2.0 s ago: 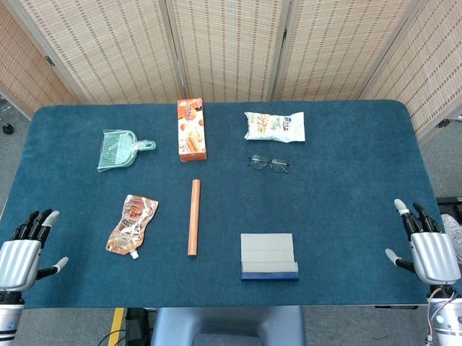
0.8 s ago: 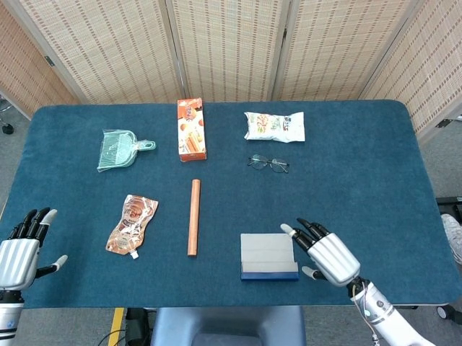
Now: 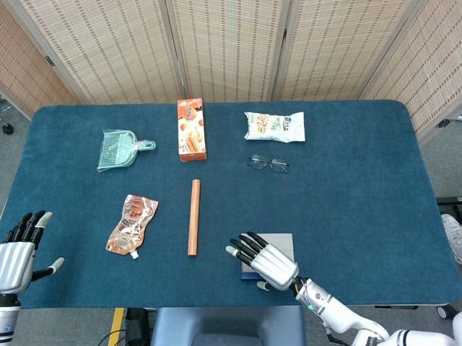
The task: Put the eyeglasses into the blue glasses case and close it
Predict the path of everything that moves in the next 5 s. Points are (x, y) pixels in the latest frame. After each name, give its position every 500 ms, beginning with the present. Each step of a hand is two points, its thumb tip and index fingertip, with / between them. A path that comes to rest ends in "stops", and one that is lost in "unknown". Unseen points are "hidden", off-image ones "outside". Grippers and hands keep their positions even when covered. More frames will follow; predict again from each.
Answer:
blue glasses case: (269, 257) (271, 253) (277, 243) (286, 235) (281, 233) (269, 228) (264, 224) stops
left robot hand: (63, 259)/(51, 213) (59, 259)/(47, 214) (57, 260)/(44, 214) (57, 261)/(45, 215) (58, 261)/(46, 216) (56, 262)/(43, 217) (53, 264)/(40, 218) (58, 265)/(47, 219) (54, 266)/(42, 221) stops
right robot hand: (258, 284)/(227, 248) (247, 271)/(215, 236) (250, 242)/(221, 206) (266, 224)/(240, 186) (276, 239)/(243, 205) (255, 228)/(222, 195) (260, 218)/(227, 181) (274, 171)/(258, 137) (272, 167)/(261, 139) (270, 165)/(265, 153) (270, 165)/(266, 156)

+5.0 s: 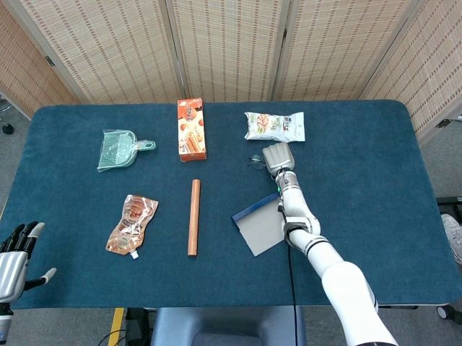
thin-framed eyeglasses: (269, 164) (263, 172) (263, 174) (259, 173) (256, 181) (267, 211) (270, 225) (267, 221) (268, 221) (267, 221) (263, 223)
left robot hand: (56, 269)/(44, 223) (58, 269)/(48, 223) (59, 270)/(49, 224) (59, 269)/(49, 224) (63, 268)/(52, 222) (67, 268)/(57, 223) (68, 270)/(58, 224) (66, 270)/(57, 225) (64, 272)/(55, 226) (64, 272)/(54, 226) (61, 272)/(50, 227)
right robot hand: (270, 165)/(266, 156) (265, 174)/(260, 163) (264, 177)/(259, 165) (261, 177)/(255, 164) (260, 186)/(251, 169) (275, 217)/(262, 199) (279, 232)/(264, 212) (278, 229)/(248, 191) (285, 224)/(254, 184) (291, 221)/(266, 182) (285, 221)/(258, 181)

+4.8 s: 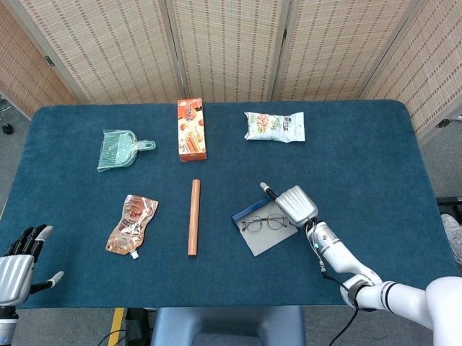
thin-framed eyeglasses: (264, 223) (261, 223) (259, 222) (258, 220) (258, 218) stops
left robot hand: (62, 272)/(52, 226) (58, 272)/(47, 227) (57, 274)/(45, 228) (56, 275)/(43, 229) (56, 275)/(43, 229) (57, 276)/(44, 230) (56, 277)/(43, 231) (58, 275)/(46, 230) (62, 274)/(51, 228) stops
right robot hand: (289, 222)/(262, 184) (280, 218)/(253, 177) (268, 224)/(239, 186) (258, 226)/(228, 190) (264, 222)/(234, 185) (276, 222)/(248, 186) (271, 217)/(244, 179) (282, 224)/(256, 188) (291, 236)/(271, 204) (292, 239)/(276, 213) (292, 239)/(277, 215)

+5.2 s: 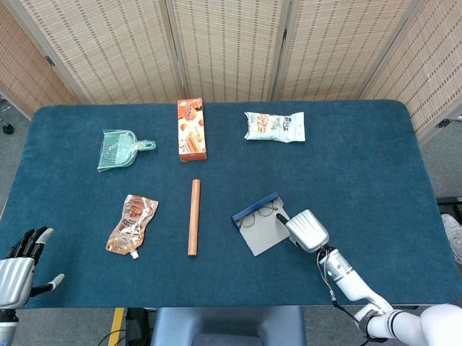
blue glasses case: (264, 224) (263, 223) (260, 221) (255, 218) (250, 214) (249, 211) (258, 221) (263, 226) (259, 224) stops
thin-framed eyeglasses: (257, 216) (256, 215) (253, 214) (248, 210) (245, 209) (245, 208) (253, 220) (259, 226) hidden hidden hidden
right robot hand: (292, 239)/(277, 215) (290, 239)/(275, 215) (287, 237)/(272, 214) (282, 232)/(266, 210) (272, 228)/(258, 209) (263, 226)/(254, 213) (274, 234)/(266, 221) (274, 232)/(265, 219) (269, 228)/(255, 210) (266, 225)/(244, 197) (269, 225)/(243, 194)

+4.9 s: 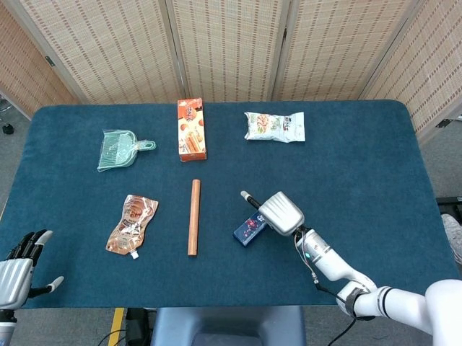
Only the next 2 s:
left robot hand: (63, 278)/(52, 231) (64, 278)/(53, 231) (65, 276)/(54, 230) (69, 270)/(58, 224) (75, 261)/(63, 216)
right robot hand: (270, 225)/(243, 192) (265, 224)/(244, 201) (264, 221)/(248, 202) (282, 215)/(262, 181) (331, 225)/(323, 186)

